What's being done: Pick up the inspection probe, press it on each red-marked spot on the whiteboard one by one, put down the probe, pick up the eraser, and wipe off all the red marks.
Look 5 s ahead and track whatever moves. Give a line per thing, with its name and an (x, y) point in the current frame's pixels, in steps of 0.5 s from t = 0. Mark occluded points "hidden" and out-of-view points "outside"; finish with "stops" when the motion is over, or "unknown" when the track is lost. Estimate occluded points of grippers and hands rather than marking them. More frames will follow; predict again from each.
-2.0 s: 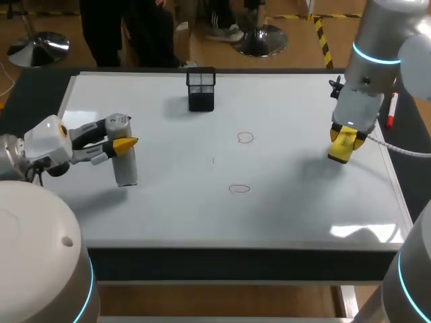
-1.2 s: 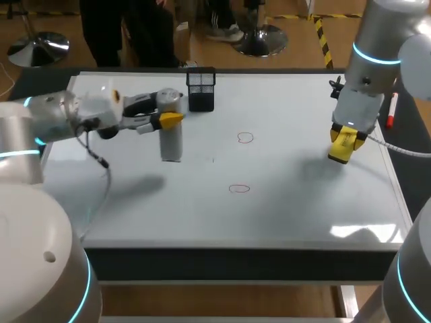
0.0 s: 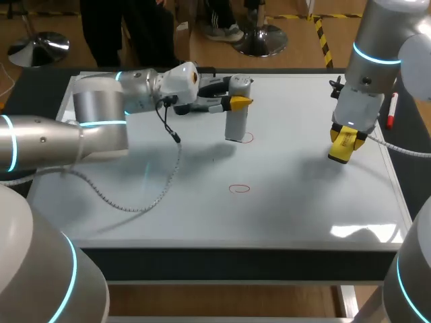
gray inspection probe: (238, 108) (248, 108) (250, 109) (248, 109) (246, 109) (246, 109) (246, 108) (243, 81) (247, 65) (250, 52) (251, 52)
robot's left gripper: (246, 89) (257, 87) (261, 89) (258, 91) (255, 92) (255, 92) (256, 91) (254, 62) (256, 40) (260, 33) (261, 33)

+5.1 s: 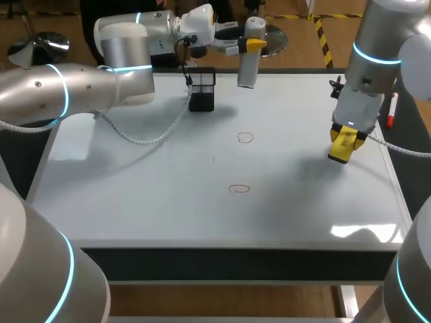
yellow whiteboard eraser: (344, 143) (333, 140) (283, 135) (253, 132) (246, 133) (244, 135) (247, 135) (261, 137) (273, 138) (295, 138) (319, 139)
robot's right gripper: (346, 143) (335, 140) (284, 134) (251, 131) (245, 132) (244, 134) (248, 136) (262, 137) (272, 138) (300, 133) (331, 136)

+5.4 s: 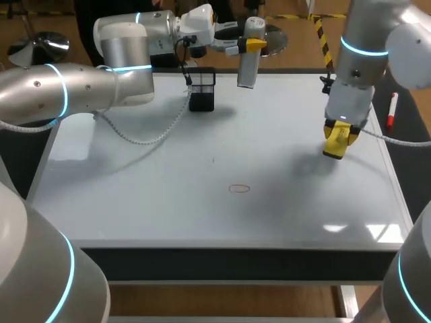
gray inspection probe: (251, 52) (251, 52) (252, 54) (254, 64) (251, 89) (242, 112) (237, 133) (239, 148) (242, 155) stops
robot's left gripper: (261, 33) (261, 33) (262, 35) (264, 44) (264, 72) (255, 98) (246, 115) (250, 132) (252, 139) (254, 143) (252, 144)

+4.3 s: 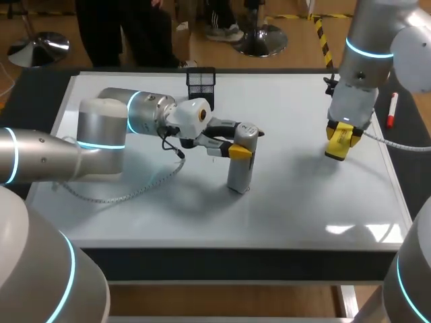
gray inspection probe: (242, 157) (242, 158) (241, 158) (241, 159) (230, 145) (220, 131) (210, 120) (199, 111) (191, 106) (184, 103) (182, 102)
yellow whiteboard eraser: (340, 141) (340, 141) (340, 141) (340, 141) (340, 141) (340, 141) (340, 141) (340, 141) (340, 141) (340, 141) (328, 142)
robot's left gripper: (254, 141) (252, 144) (252, 144) (252, 145) (247, 132) (232, 116) (218, 105) (205, 94) (195, 88) (189, 85) (189, 84)

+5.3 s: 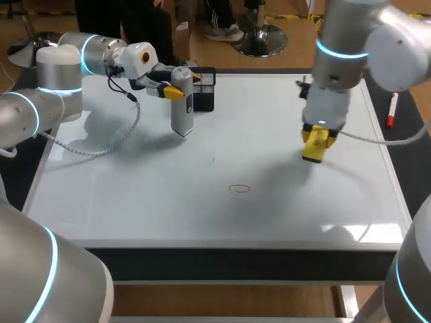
yellow whiteboard eraser: (316, 143) (275, 159) (249, 171) (234, 176) (231, 179) (241, 181) (251, 182) (262, 180) (274, 166) (277, 160) (278, 130)
robot's right gripper: (320, 142) (278, 157) (249, 171) (235, 175) (230, 180) (236, 180) (254, 183) (262, 182) (276, 165) (279, 163) (282, 128)

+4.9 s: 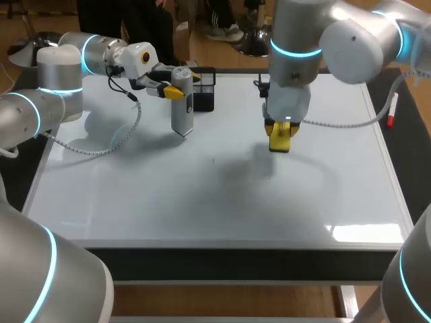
yellow whiteboard eraser: (280, 133) (271, 117) (263, 105) (258, 100) stops
robot's right gripper: (281, 133) (273, 115) (263, 104) (258, 99) (257, 100) (260, 101) (272, 91) (291, 79) (306, 63) (311, 62) (311, 62)

